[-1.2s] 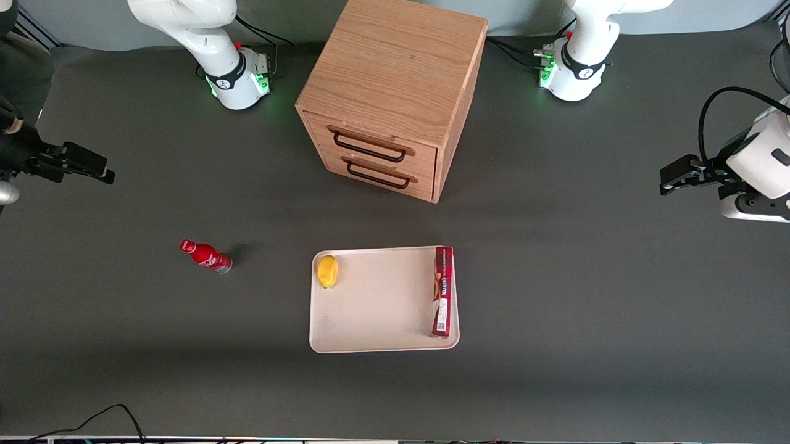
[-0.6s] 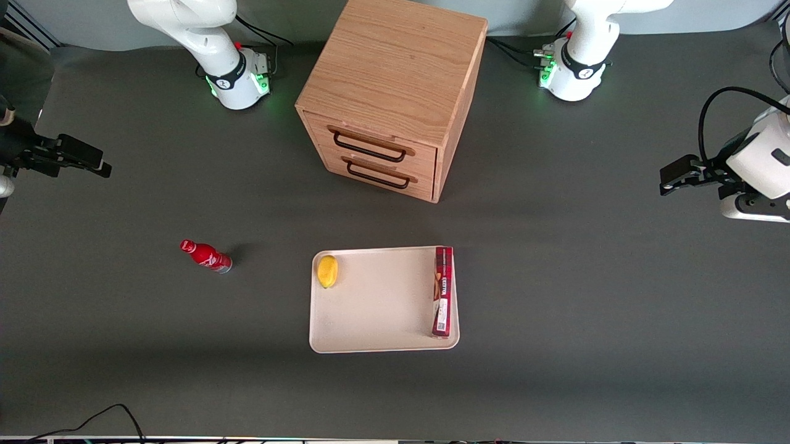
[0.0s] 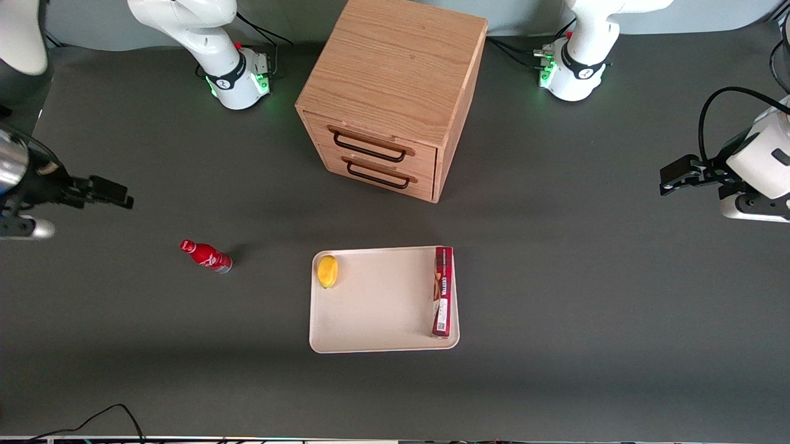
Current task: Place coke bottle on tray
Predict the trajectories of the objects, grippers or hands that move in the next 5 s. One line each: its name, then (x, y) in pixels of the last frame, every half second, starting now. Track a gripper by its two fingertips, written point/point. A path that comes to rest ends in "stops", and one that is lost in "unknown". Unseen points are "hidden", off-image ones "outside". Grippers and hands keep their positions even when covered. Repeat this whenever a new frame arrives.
red coke bottle: (207, 257) (207, 257) (207, 257) (207, 257) (204, 255) (175, 244) (139, 226) (191, 252) (260, 284) (317, 308) (322, 313)
gripper: (87, 204)/(131, 204) (143, 244)/(180, 243) (163, 248)/(198, 245) (176, 247)/(201, 245) (183, 246)/(195, 246) (143, 236)/(156, 236) (84, 200)/(100, 199) (157, 243)/(173, 241) (242, 283)/(257, 280) (297, 303)/(310, 300) (309, 313)/(322, 310)

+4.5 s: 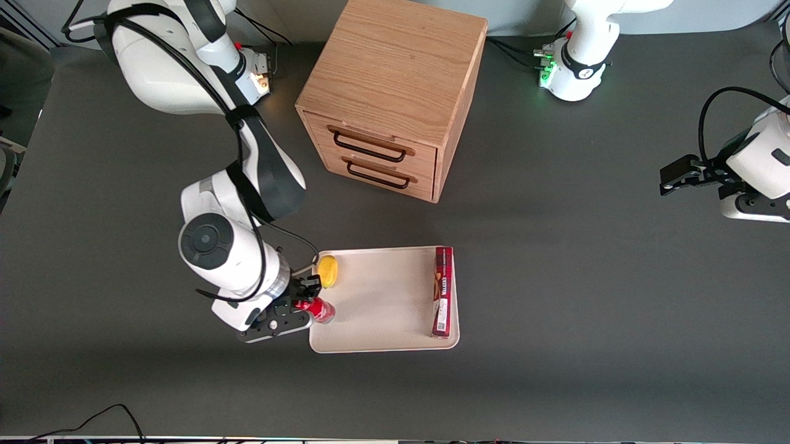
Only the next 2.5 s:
red coke bottle: (317, 308) (321, 313) (326, 318) stops
gripper: (295, 303)/(309, 299) (309, 313)/(322, 309) (301, 318)/(328, 312) (242, 293)/(285, 287) (134, 236)/(182, 229) (101, 180)/(149, 174)

